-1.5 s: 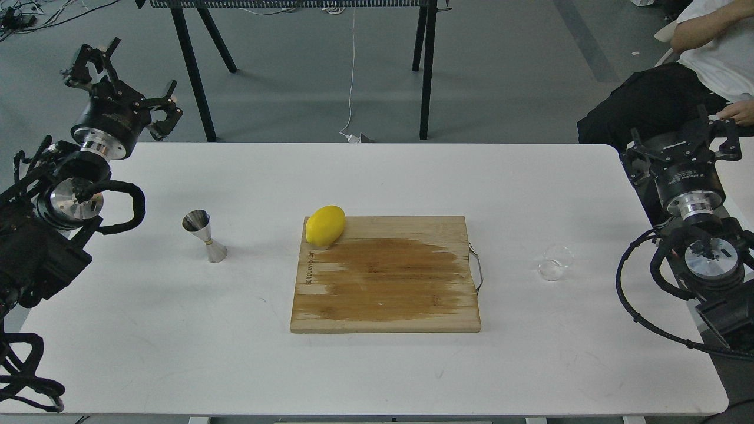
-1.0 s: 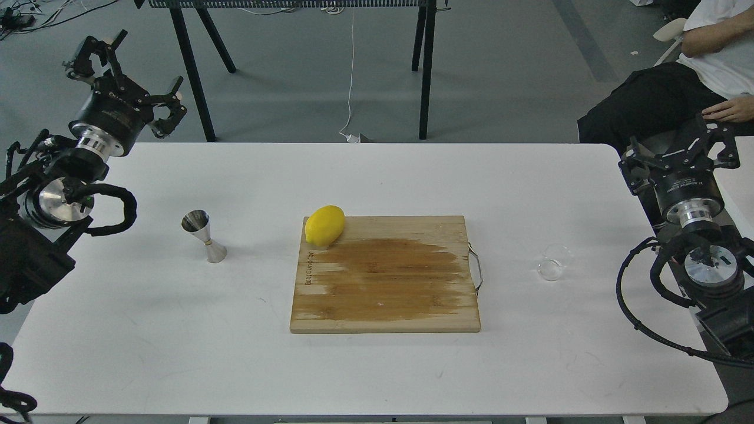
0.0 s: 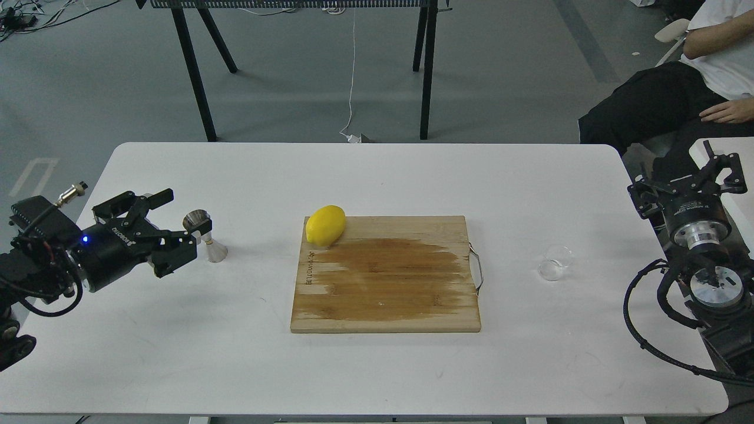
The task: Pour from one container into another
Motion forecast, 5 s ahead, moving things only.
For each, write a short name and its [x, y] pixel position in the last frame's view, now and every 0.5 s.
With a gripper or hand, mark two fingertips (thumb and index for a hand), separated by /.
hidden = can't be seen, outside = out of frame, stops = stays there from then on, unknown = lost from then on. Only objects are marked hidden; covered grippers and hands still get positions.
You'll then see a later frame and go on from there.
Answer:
steel jigger: [205, 236] [205, 236] [205, 236] [206, 236] [210, 230] [255, 176] [344, 163] [374, 225] [390, 252] stops
robot's left gripper: [208, 231]/[173, 201] [206, 264]/[170, 241] [227, 243]/[195, 230] [228, 235]/[208, 228] [223, 232]/[218, 231] [255, 173]/[252, 171] [384, 182]/[382, 178] [396, 253]/[394, 250] [403, 266]/[394, 253] [408, 269]/[389, 244] [391, 284]/[368, 253]
robot's right gripper: [707, 146]/[647, 165] [701, 150]/[643, 170] [705, 155]/[649, 177] [697, 159]/[641, 182] [696, 159]/[641, 181] [699, 159]/[643, 181] [707, 169]/[652, 190] [707, 169]/[651, 191] [710, 174]/[654, 195] [712, 176]/[657, 197] [713, 180]/[657, 200]

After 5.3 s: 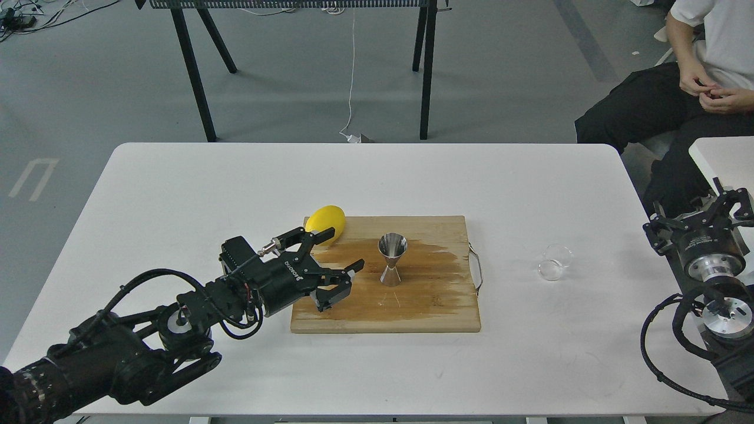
small clear glass cup: [554, 263] [554, 263] [554, 263] [554, 263] [554, 263] [554, 263] [554, 263] [551, 262] [524, 243] [483, 219] [447, 213]
robot's left gripper: [361, 267]/[334, 236] [306, 166]/[279, 168] [195, 50]/[232, 97] [135, 56]/[190, 91] [134, 54]/[189, 89] [127, 51]/[183, 87] [125, 53]/[180, 88] [118, 49]/[174, 86] [111, 48]/[168, 84] [106, 46]/[164, 83] [103, 45]/[161, 82]
robot's right gripper: [720, 182]/[664, 203] outside/[696, 197] outside/[690, 210] [665, 238]/[609, 247] [586, 263]/[540, 274] [579, 268]/[534, 274] [568, 265]/[532, 270] [556, 261]/[538, 263] [534, 248]/[521, 250] [481, 212]/[470, 219] [440, 200]/[430, 210]

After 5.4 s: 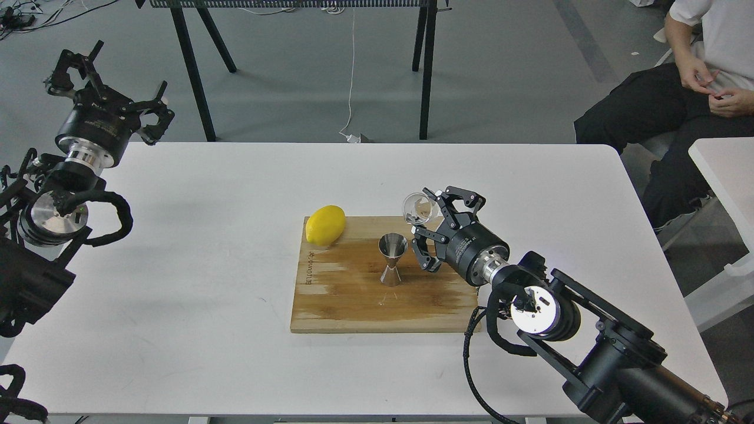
small clear glass cup: [419, 208] [412, 211] [403, 216] [395, 216] [396, 213] [395, 213] [396, 215] stops
human hand on the left: [710, 80]/[713, 93] [710, 80]/[713, 93] [710, 80]/[713, 93] [710, 80]/[713, 93] [710, 80]/[712, 93] [710, 80]/[712, 93] [712, 80]/[712, 93] [715, 74]/[713, 93] [720, 66]/[714, 93] stops
robot's right gripper: [423, 196]/[415, 207] [412, 200]/[406, 211] [412, 197]/[408, 208] [399, 193]/[396, 205] [400, 192]/[398, 203] [401, 190]/[400, 200] [402, 193]/[402, 203] [403, 192]/[404, 202] [407, 195]/[409, 205] [402, 199]/[405, 208] [402, 193]/[405, 202]

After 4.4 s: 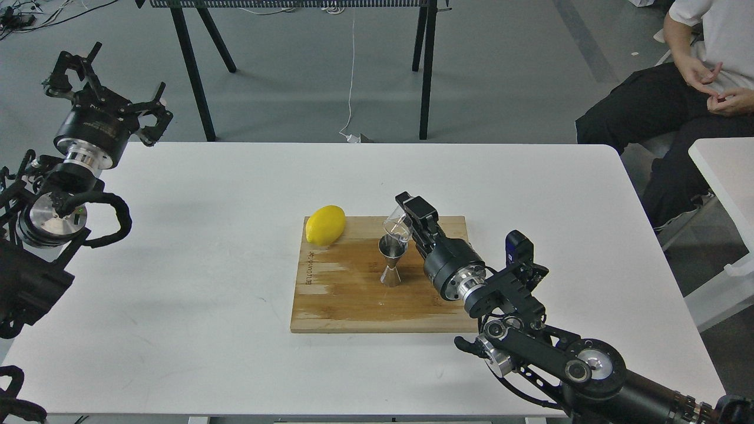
small clear glass cup: [399, 224] [398, 221] [397, 219] [414, 207] [498, 181] [561, 209] [555, 249] [554, 251] stops
robot's right gripper: [403, 199]/[405, 209] [402, 194]/[405, 203] [386, 196]/[390, 203] [419, 176]/[418, 187] [503, 166]/[492, 177] [560, 208]/[548, 211] [553, 248]/[542, 249] [555, 253]/[539, 255] [564, 256]/[532, 260] [581, 235]/[539, 242] [599, 139]/[550, 158]

